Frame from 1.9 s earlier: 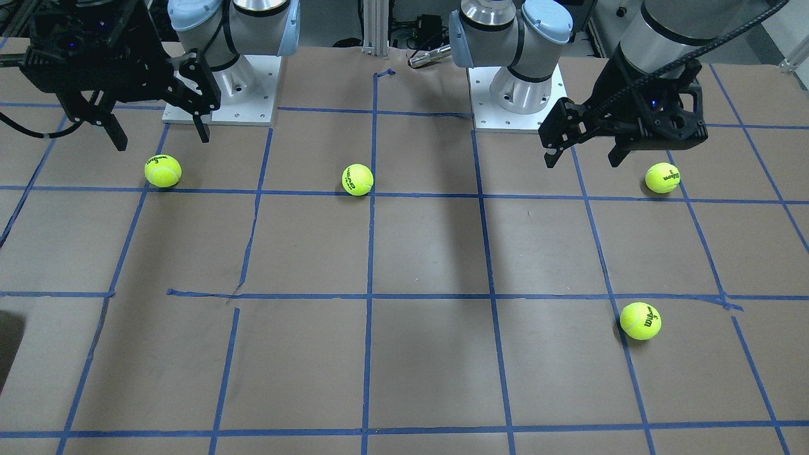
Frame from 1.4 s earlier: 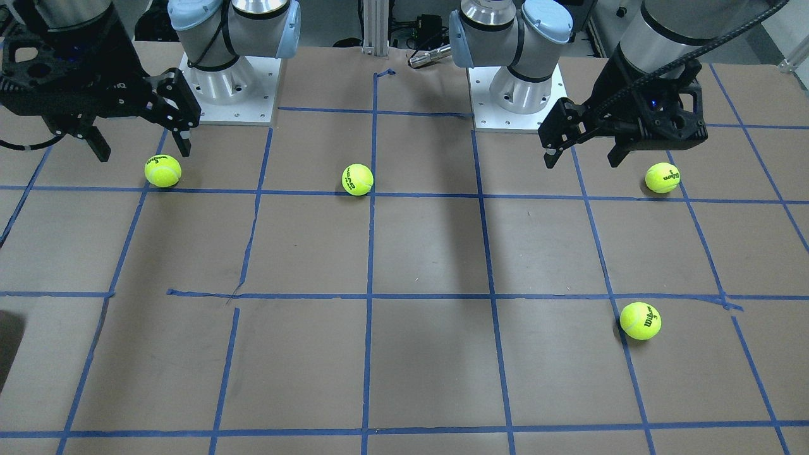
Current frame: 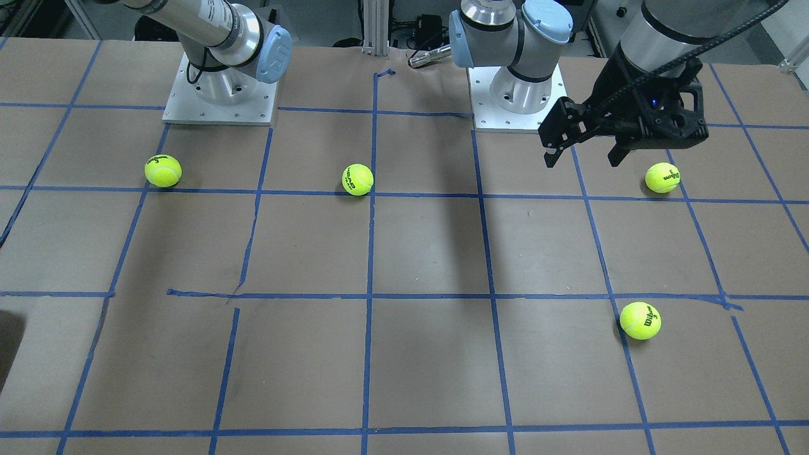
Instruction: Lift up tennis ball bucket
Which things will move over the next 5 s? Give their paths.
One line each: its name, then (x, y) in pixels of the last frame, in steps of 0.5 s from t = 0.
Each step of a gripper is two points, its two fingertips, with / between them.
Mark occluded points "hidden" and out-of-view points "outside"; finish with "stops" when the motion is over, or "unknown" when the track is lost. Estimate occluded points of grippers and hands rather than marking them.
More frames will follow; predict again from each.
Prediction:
white and blue tennis ball can: hidden hidden hidden hidden hidden (6, 335) (112, 319) (232, 314) (336, 321) (363, 320) (386, 319)
robot's left gripper: (608, 163)/(550, 164) (608, 162)/(550, 163) (609, 161)/(550, 162) (611, 160)/(552, 161) (611, 159)/(552, 160) (611, 157)/(552, 158) (611, 157)/(552, 158) (623, 155)/(564, 156) (647, 151)/(587, 154) (675, 151)/(616, 156) (671, 152)/(612, 156)
robot's right gripper: outside outside outside outside outside outside (161, 334)/(110, 364) (308, 302)/(286, 341) (401, 304)/(402, 340) (442, 286)/(448, 317) (455, 282)/(462, 313)

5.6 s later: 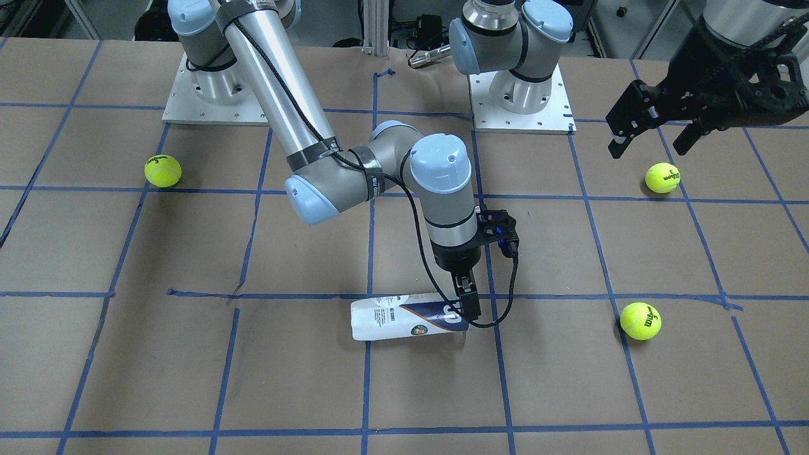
white and blue tennis ball can: (412, 318) (412, 318) (412, 318) (412, 318) (412, 318) (412, 319) (413, 320) (413, 321) (455, 335) (501, 350) (478, 346)
robot's left gripper: (674, 152)/(615, 155) (677, 153)/(618, 156) (626, 211)/(577, 213) (560, 279)/(522, 278) (517, 307)/(484, 305) (482, 308)/(450, 306) (467, 308)/(436, 305) (454, 310)/(435, 309) (467, 330)/(459, 331) (505, 337)/(503, 338) (479, 329)/(476, 329)
robot's right gripper: (459, 277)/(468, 314) (433, 259)/(434, 303) (330, 218)/(302, 267) (249, 158)/(197, 200) (237, 134)/(175, 166) (238, 113)/(170, 132) (237, 109)/(167, 116) (221, 116)/(153, 112) (196, 120)/(128, 113) (180, 122)/(112, 114) (168, 118)/(99, 107)

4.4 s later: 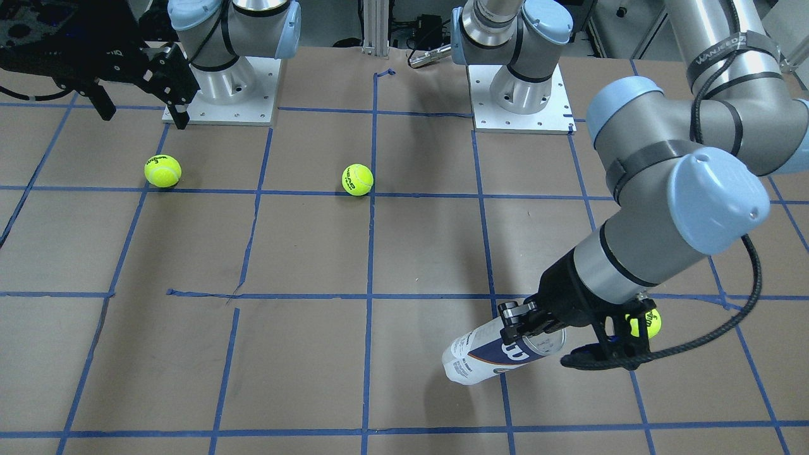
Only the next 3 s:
white and blue tennis ball can: (503, 350) (480, 346) (464, 343) stops
robot's left gripper: (505, 338)/(502, 339) (484, 330)/(481, 329) (449, 330)/(447, 329) (443, 327)/(435, 324) (463, 323)/(413, 303) (494, 288)/(427, 273) (599, 244)/(531, 239)
robot's right gripper: (181, 122)/(113, 114) (168, 119)/(99, 108) (184, 112)/(115, 103) (220, 113)/(151, 111) (209, 143)/(134, 142) (197, 157)/(118, 157) (209, 150)/(134, 152)

